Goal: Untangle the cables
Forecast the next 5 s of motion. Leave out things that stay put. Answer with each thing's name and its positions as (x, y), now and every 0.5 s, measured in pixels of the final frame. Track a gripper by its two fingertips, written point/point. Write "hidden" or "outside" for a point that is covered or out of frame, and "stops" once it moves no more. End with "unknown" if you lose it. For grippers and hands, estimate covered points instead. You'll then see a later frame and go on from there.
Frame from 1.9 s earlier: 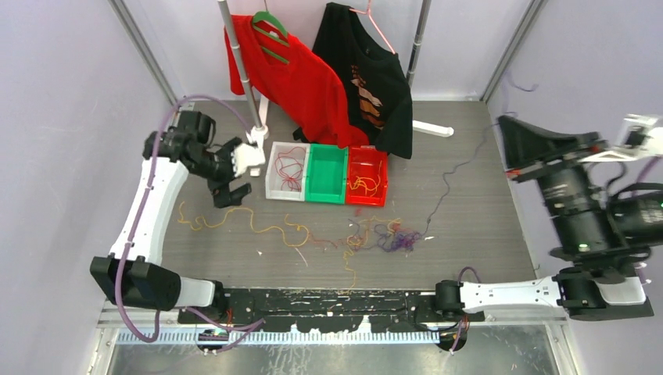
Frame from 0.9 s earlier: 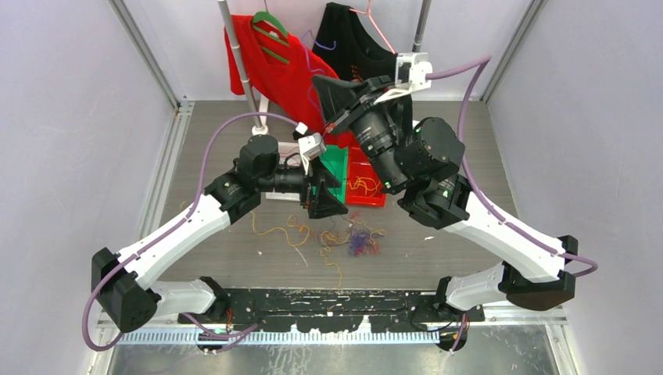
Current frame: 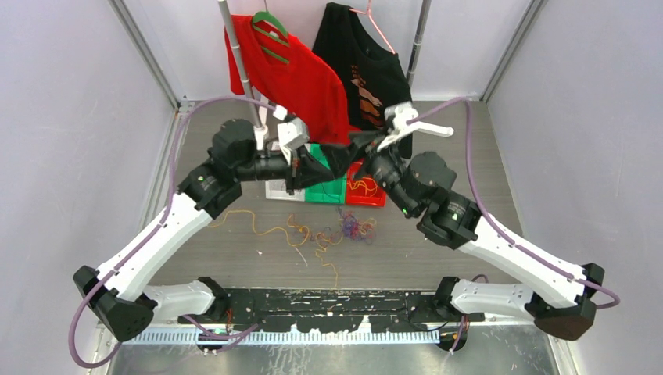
single purple cable: (337, 181) (304, 161) (316, 171) (301, 153) (271, 114) (224, 74) (269, 112) (325, 167) (327, 175) stops
purple and red cable bundle: (354, 227) (300, 208) (315, 220) (320, 225) (316, 232) stops
robot's left gripper: (333, 175)/(334, 176) (321, 151)/(321, 152) (316, 155)/(316, 157) (301, 136)/(301, 137) (273, 70)/(274, 72) (243, 13)/(244, 15) (296, 96)/(297, 97) (332, 162)/(332, 163) (336, 166)/(336, 167) (329, 161)/(330, 162) (318, 163)/(318, 164)
robot's right gripper: (321, 143)/(347, 133) (327, 197)/(351, 176) (297, 198)/(313, 181) (301, 202)/(311, 194) (314, 225)/(327, 216) (330, 239)/(343, 231) (344, 210)/(363, 202) (360, 193)/(382, 189) (369, 191)/(392, 188) (375, 191)/(397, 190) (374, 194)/(395, 192)

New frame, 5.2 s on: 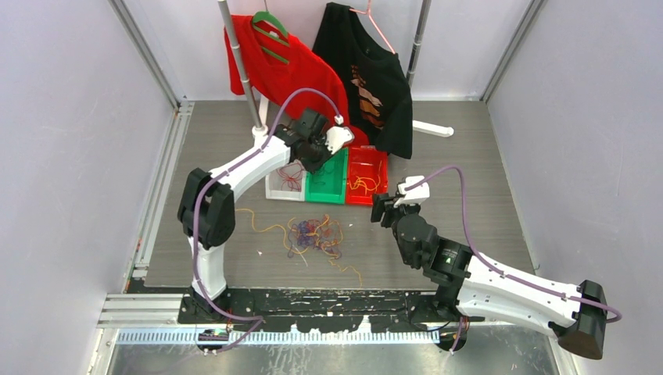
purple and red cable bundle: (314, 236) (314, 236) (314, 236) (314, 236) (314, 236) (314, 236) (314, 236) (314, 236) (313, 237) (307, 240) (299, 246)
robot's left gripper: (319, 167)/(319, 169) (320, 157)/(335, 175) (313, 156)/(324, 168) (325, 174)/(326, 175) (324, 165)/(334, 177) (308, 187)/(319, 204) (312, 225)/(322, 246) (321, 225)/(323, 229) (321, 226)/(321, 227) (312, 218)/(312, 218) (309, 224)/(309, 225)
robot's right gripper: (374, 194)/(395, 191) (372, 190)/(394, 187) (361, 188)/(381, 184) (369, 188)/(385, 185) (364, 198)/(384, 194) (347, 215)/(366, 210) (360, 213)/(378, 211) (369, 222)/(385, 221) (366, 218)/(381, 216) (342, 218)/(362, 211) (316, 226)/(334, 209)

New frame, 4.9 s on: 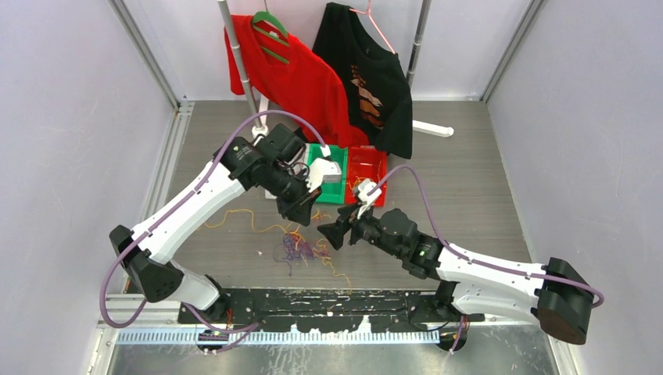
orange-yellow cable: (321, 240) (320, 235) (319, 230) (323, 220) (309, 233) (304, 210) (299, 186) (294, 162) (269, 106) (239, 104) (240, 108)
long yellow cable: (248, 224) (248, 224) (248, 224) (248, 225) (250, 226) (247, 225) (244, 224) (240, 223) (240, 214) (228, 220) (236, 220)
purple and red cable bundle: (299, 248) (299, 240) (298, 232) (298, 220) (281, 257) (278, 258) (276, 257) (274, 257) (300, 217) (270, 221) (279, 221)
robot's left gripper: (309, 222)/(309, 223) (310, 224)/(310, 225) (303, 200)/(303, 201) (294, 185)/(294, 186) (302, 202)/(302, 203) (300, 193)/(300, 194) (300, 179)/(300, 180) (295, 112)/(296, 113) (245, 42)/(246, 43) (204, 25)/(206, 26) (209, 41)/(211, 43)
robot's right gripper: (318, 226)/(337, 210) (310, 213)/(330, 198) (335, 219)/(356, 210) (343, 219)/(363, 211) (326, 212)/(336, 205) (316, 224)/(333, 210) (290, 210)/(304, 196) (280, 219)/(295, 208) (297, 228)/(311, 219) (317, 235)/(328, 229) (279, 217)/(295, 201)

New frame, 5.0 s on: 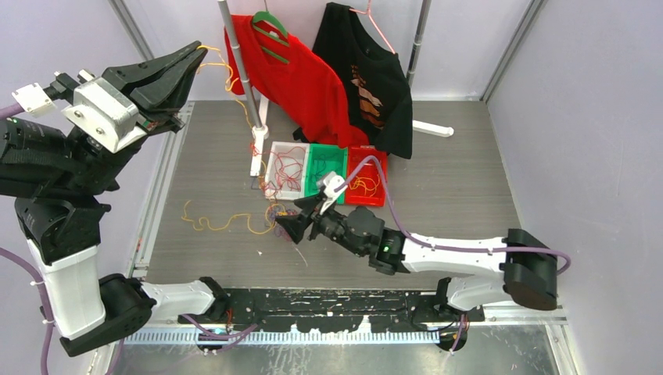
orange-yellow cable: (240, 109) (241, 110) (240, 107) (226, 102) (205, 97) (220, 93) (228, 91) (230, 93) (231, 95) (232, 95) (240, 98)
long yellow cable: (236, 220) (236, 221) (241, 228) (261, 226) (297, 225) (295, 237) (303, 254) (300, 253) (298, 252) (295, 253) (306, 250)
purple and red cable bundle: (280, 221) (280, 236) (292, 236) (307, 235) (334, 237) (337, 241) (339, 246) stops
robot's left gripper: (209, 42)/(211, 43) (213, 44)/(215, 45) (205, 33)/(207, 35) outside outside outside (171, 0)/(174, 2) (177, 4)/(179, 5) (179, 4)/(181, 6) (179, 4)/(181, 6) outside
robot's right gripper: (277, 217)/(294, 201) (273, 216)/(277, 212) (291, 230)/(295, 227) (313, 231)/(313, 231) (344, 232)/(344, 232) (324, 233)/(344, 221) (286, 225)/(302, 203) (291, 227)/(306, 204) (286, 219)/(300, 195) (280, 214)/(286, 203) (310, 210)/(310, 209)

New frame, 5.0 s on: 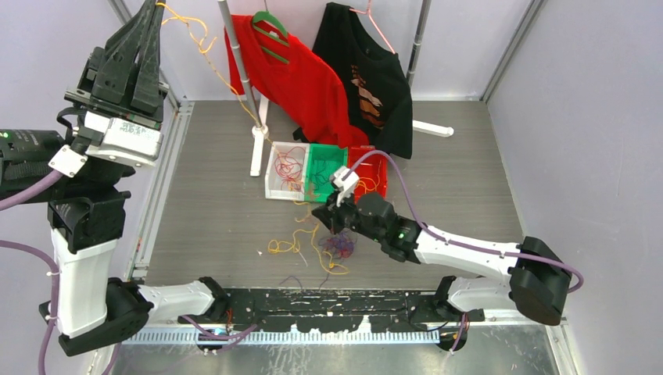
orange-yellow cable: (240, 98) (258, 103) (235, 96) (180, 107) (88, 163) (230, 130) (309, 119) (269, 179) (309, 135) (332, 137) (354, 135)
long yellow cable: (307, 250) (309, 256) (310, 257) (311, 257) (312, 260) stops
robot's left gripper: outside outside outside outside outside (248, 57)/(249, 58) (276, 77)/(277, 78) (302, 86)/(302, 87) (307, 91)/(308, 92) (303, 91)/(304, 92) (309, 188)/(309, 192)
robot's right gripper: (313, 211)/(313, 211) (351, 231)/(351, 231) (364, 241)/(364, 241) (369, 237)/(369, 237) (376, 236)/(376, 236) (357, 239)/(362, 238) (340, 251)/(354, 240) (318, 210)/(335, 193) (295, 183)/(304, 171) (318, 157)/(318, 157) (358, 110)/(358, 110)

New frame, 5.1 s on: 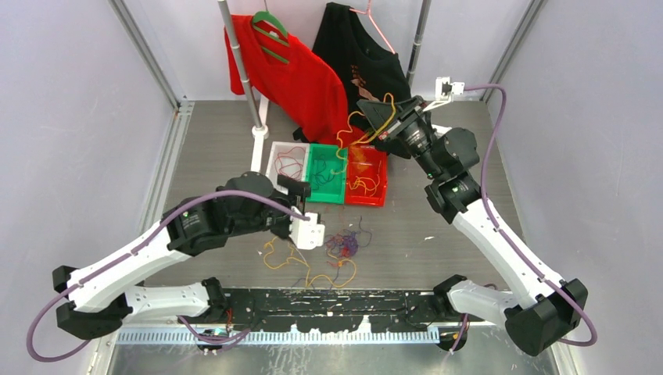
orange-yellow cable: (359, 133) (348, 150) (343, 159) (334, 171) (327, 174) (329, 172) (325, 167) (312, 170) (306, 210) (301, 220) (305, 218)
robot's left gripper: (310, 185)/(307, 216) (300, 138)/(319, 181) (321, 147)/(341, 180) (305, 134)/(324, 159) (324, 158)/(332, 182) (329, 170)/(330, 174) (324, 158)/(325, 159) (308, 168)/(308, 169) (304, 214)/(304, 215) (306, 215)/(306, 216) (316, 205)/(316, 206)
robot's right gripper: (359, 102)/(359, 102) (352, 114)/(353, 114) (340, 132)/(340, 132) (328, 141)/(328, 141) (320, 139)/(320, 139) (321, 135)/(321, 135) (323, 137)/(331, 140) (345, 173)/(354, 167) (328, 163)/(330, 155) (315, 205)/(317, 197) (319, 212)/(323, 202)

